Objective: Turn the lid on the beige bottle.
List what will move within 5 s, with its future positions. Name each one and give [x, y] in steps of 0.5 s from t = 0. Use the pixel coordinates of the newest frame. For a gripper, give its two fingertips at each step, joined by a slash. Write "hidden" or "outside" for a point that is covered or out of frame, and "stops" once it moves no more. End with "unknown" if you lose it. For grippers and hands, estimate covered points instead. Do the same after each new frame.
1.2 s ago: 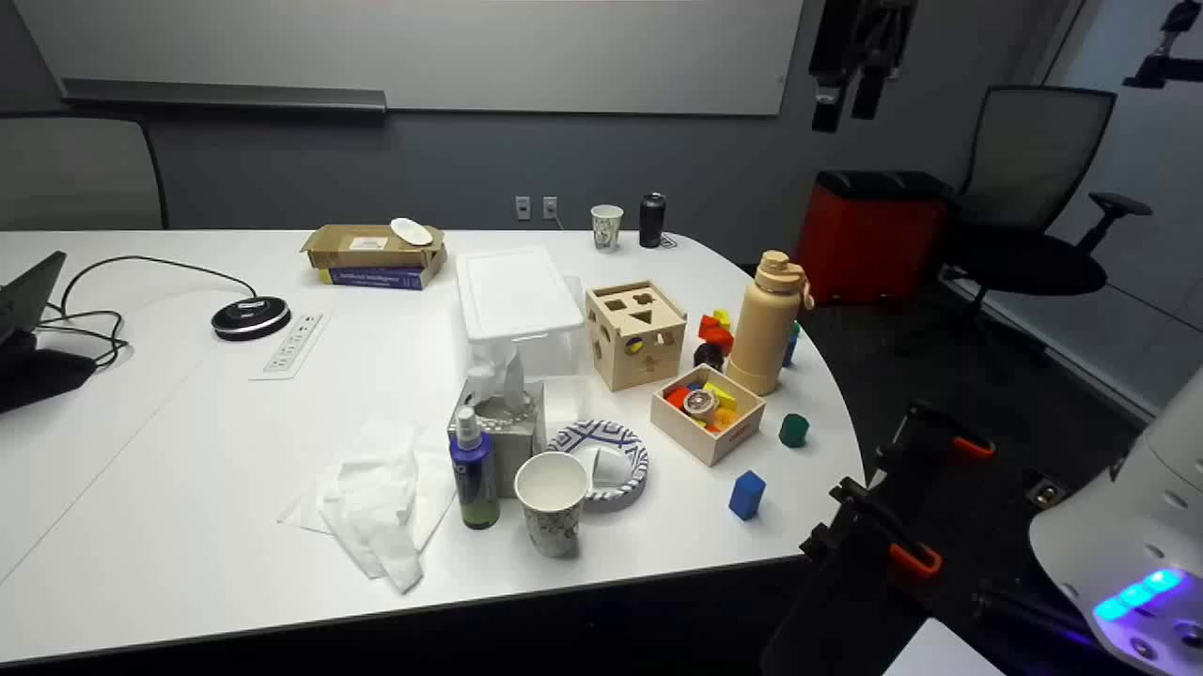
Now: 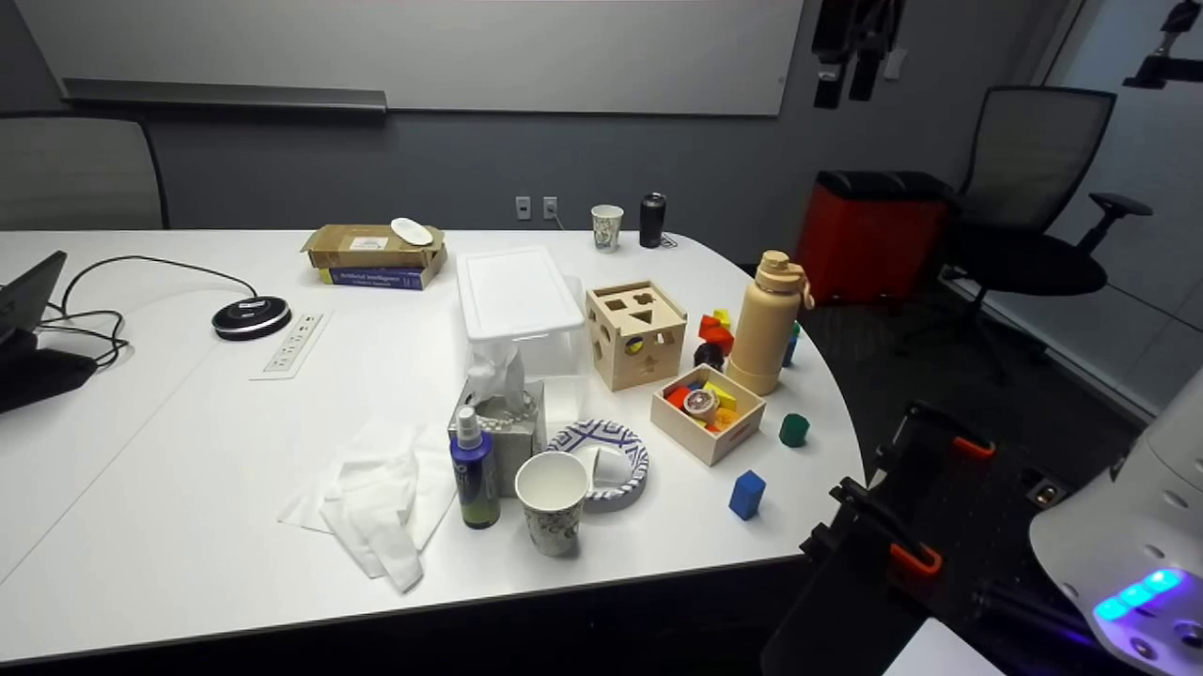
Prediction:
gripper: [854, 100]/[824, 107] [833, 97]/[818, 102] [810, 155]/[799, 167] [776, 202]/[762, 216] [779, 233]/[765, 248] [787, 246]/[773, 261] [781, 244]/[768, 261] [780, 256]/[772, 268] stops

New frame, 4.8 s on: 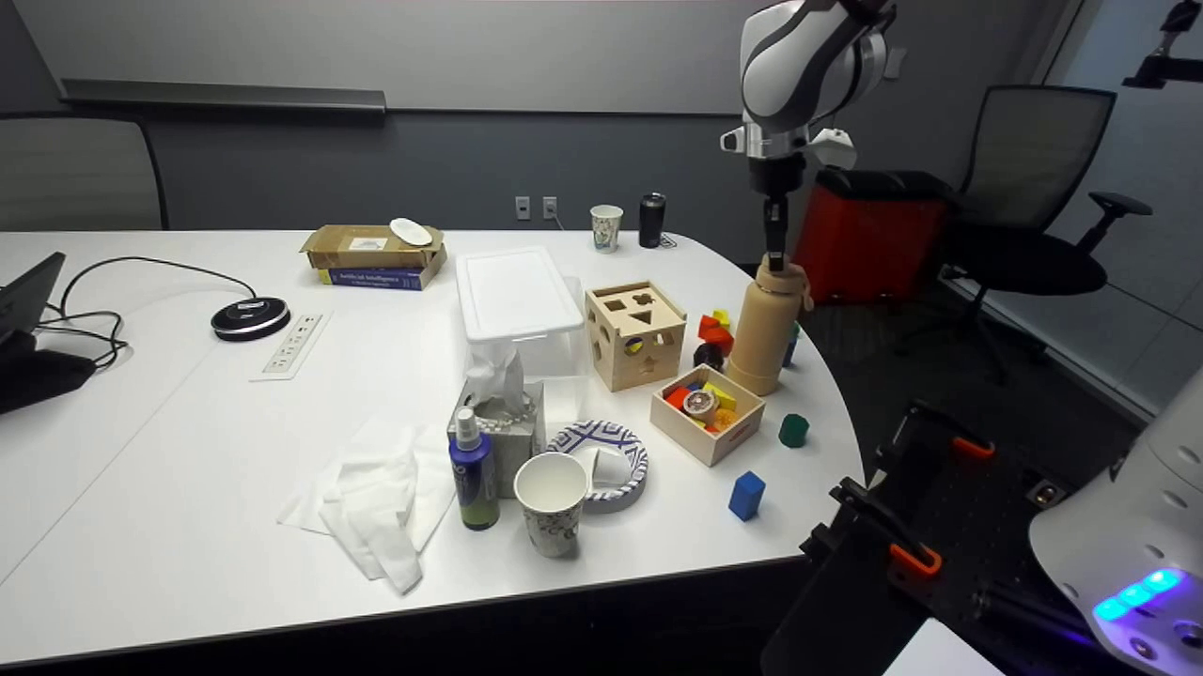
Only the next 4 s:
gripper: [777, 258]/[777, 269] [775, 256]/[779, 267] [772, 257]/[779, 267] [770, 256]/[780, 265] [769, 257]/[782, 266] [768, 257]/[782, 265] [759, 253]/[783, 266] [749, 228]/[775, 243] [748, 179]/[758, 190]

